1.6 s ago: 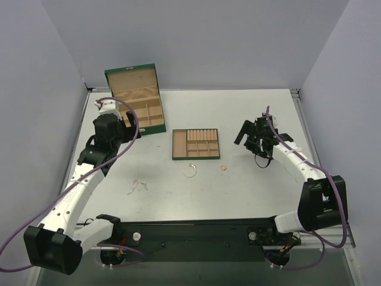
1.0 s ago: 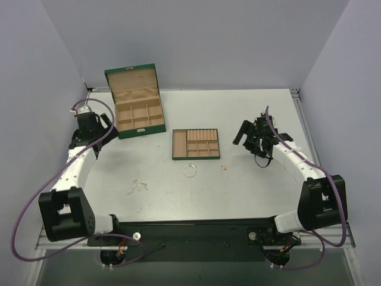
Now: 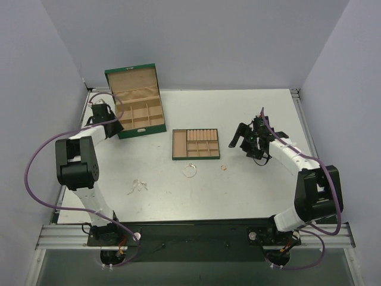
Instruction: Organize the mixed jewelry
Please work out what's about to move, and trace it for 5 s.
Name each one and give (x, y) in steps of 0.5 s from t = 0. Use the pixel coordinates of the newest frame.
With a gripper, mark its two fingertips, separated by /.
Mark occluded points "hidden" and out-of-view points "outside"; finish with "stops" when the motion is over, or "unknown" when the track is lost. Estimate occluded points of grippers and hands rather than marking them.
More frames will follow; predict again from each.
green jewelry box with lid: (136, 101) (150, 109) (164, 116) (170, 120) (172, 122) (172, 124) stops
green compartment tray: (196, 144) (206, 147) (215, 150) (221, 151) (223, 151) stops
silver bangle: hidden hidden hidden (263, 149) (263, 149) (263, 149) (264, 148) (254, 136) (210, 122) (188, 132) (178, 142)
robot's left gripper: (117, 132)/(122, 129) (132, 137)/(135, 136) (141, 144)/(144, 143) (146, 148)/(149, 147) (148, 150)/(151, 149) (149, 155)/(154, 153) (136, 154)/(150, 148) (123, 128)/(143, 125) (112, 140)/(133, 138) stops
robot's right gripper: (230, 146)/(247, 155) (230, 147)/(247, 155) (234, 152)/(253, 160) (258, 150)/(276, 162) (264, 153)/(279, 164) (267, 152)/(274, 157) (270, 152)/(271, 153) (259, 139)/(261, 140) (217, 124)/(219, 124) (190, 132)/(192, 132) (184, 141)/(185, 141)

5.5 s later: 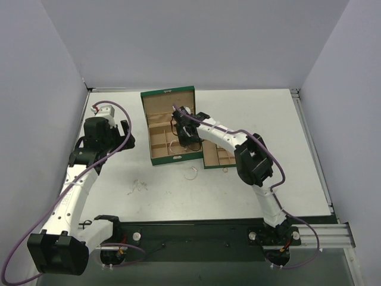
silver bangle: (190, 173) (190, 173) (190, 173) (190, 173) (190, 173) (190, 174) (190, 173) (186, 166) (180, 141) (173, 132) hidden
robot's right gripper: (183, 146)/(184, 145) (180, 146)/(183, 145) (181, 144)/(187, 142) (194, 163)/(200, 161) (192, 173)/(199, 171) (194, 173)/(198, 172) (195, 173)/(196, 172) (192, 163)/(194, 162) (184, 130)/(185, 130) (178, 132)/(180, 132) (177, 134)/(180, 134)

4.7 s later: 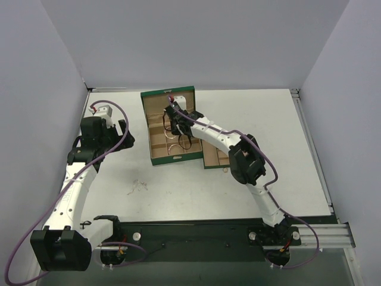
robot's right gripper: (177, 131)/(179, 131) (176, 134)/(181, 134) (188, 121)/(197, 120) (221, 157)/(231, 158) (225, 166)/(233, 169) (225, 167)/(232, 170) (225, 170)/(230, 172) (226, 170)/(229, 171) stops

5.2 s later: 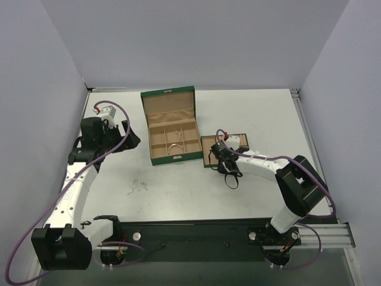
robot's left gripper: (122, 142)/(139, 139) (155, 144)/(167, 145) (191, 160)/(201, 159) (202, 167)/(211, 166) (207, 164)/(211, 163) (210, 163)/(212, 163) (212, 164)/(212, 164) (212, 164)/(212, 164) (204, 161)/(204, 161) (206, 164)/(206, 164) (207, 163)/(207, 163)
robot's right gripper: (224, 170)/(226, 170) (218, 164)/(220, 164) (215, 164)/(217, 164) (211, 162)/(213, 162) (212, 163)/(214, 162) (213, 162)/(214, 162) (213, 163)/(215, 163) (213, 163)/(223, 163) (228, 151)/(237, 153) (215, 165)/(220, 165) (212, 163)/(215, 163)

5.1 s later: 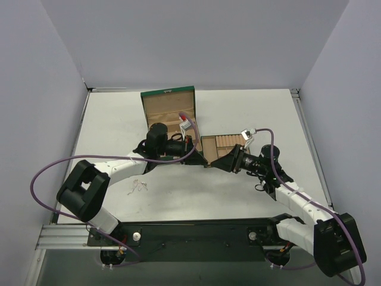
robot's left gripper: (208, 162)/(208, 162) (209, 161)/(209, 161) (209, 161)/(209, 161) (209, 161)/(209, 161) (209, 161)/(209, 161) (209, 161)/(209, 161) (205, 156)/(207, 157) (186, 143)/(194, 149) (152, 137)/(170, 146) (138, 146)/(157, 153) (136, 146)/(155, 152)
robot's right gripper: (211, 163)/(213, 163) (209, 164)/(211, 164) (209, 163)/(210, 163) (210, 163)/(211, 163) (210, 162)/(211, 162) (210, 162)/(211, 162) (214, 164)/(215, 164) (225, 149)/(227, 149) (230, 146)/(233, 145) (233, 140)/(236, 140) (235, 141)/(237, 141)

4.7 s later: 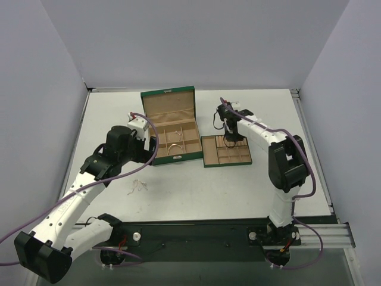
robot's right gripper: (234, 141)/(237, 140) (235, 140)/(238, 140) (234, 140)/(236, 140) (233, 141)/(236, 141) (232, 141)/(238, 140) (232, 135)/(236, 135) (234, 138)/(235, 138) (233, 139)/(235, 139) (231, 138)/(232, 138) (233, 137)/(238, 137) (248, 149)/(253, 150)

